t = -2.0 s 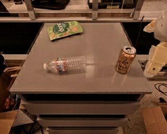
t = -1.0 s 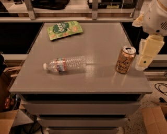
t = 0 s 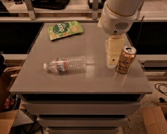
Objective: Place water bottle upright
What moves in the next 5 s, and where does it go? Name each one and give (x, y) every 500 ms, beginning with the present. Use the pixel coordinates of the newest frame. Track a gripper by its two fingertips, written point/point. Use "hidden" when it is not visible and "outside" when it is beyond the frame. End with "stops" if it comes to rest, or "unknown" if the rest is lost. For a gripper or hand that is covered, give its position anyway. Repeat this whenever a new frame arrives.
clear plastic water bottle: (66, 64) (66, 64) (66, 64) (66, 64) (66, 64) (66, 64) (66, 64) (66, 64) (64, 61) (60, 56) (52, 50)
robot gripper: (111, 67)/(99, 26) (104, 69)/(91, 29) (94, 70)/(83, 31) (82, 71)/(75, 33) (69, 74)/(65, 39) (65, 78)/(63, 46) (63, 80)/(62, 49) (62, 76)/(62, 55) (61, 69)/(61, 54) (57, 63)/(58, 49) (49, 57)/(51, 42)

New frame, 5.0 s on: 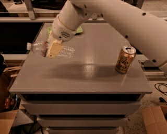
clear plastic water bottle: (52, 50) (40, 49) (32, 49) (25, 48) (21, 49) (20, 51) (20, 53) (21, 54) (22, 54) stops
robot gripper: (49, 57)/(51, 42) (36, 55)/(40, 40) (26, 54)/(33, 39) (18, 53)/(26, 39) (13, 54)/(23, 40) (12, 56)/(22, 42) (11, 57)/(21, 43) (13, 58)/(23, 45) (14, 58)/(24, 46) stops

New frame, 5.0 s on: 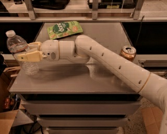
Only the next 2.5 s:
clear plastic water bottle: (23, 54) (24, 53) (26, 52) (29, 52) stops
robot gripper: (15, 58)/(25, 46) (16, 57)/(26, 45) (16, 59)/(27, 42) (17, 63)/(28, 39) (20, 65)/(30, 38) (21, 65)/(31, 37)

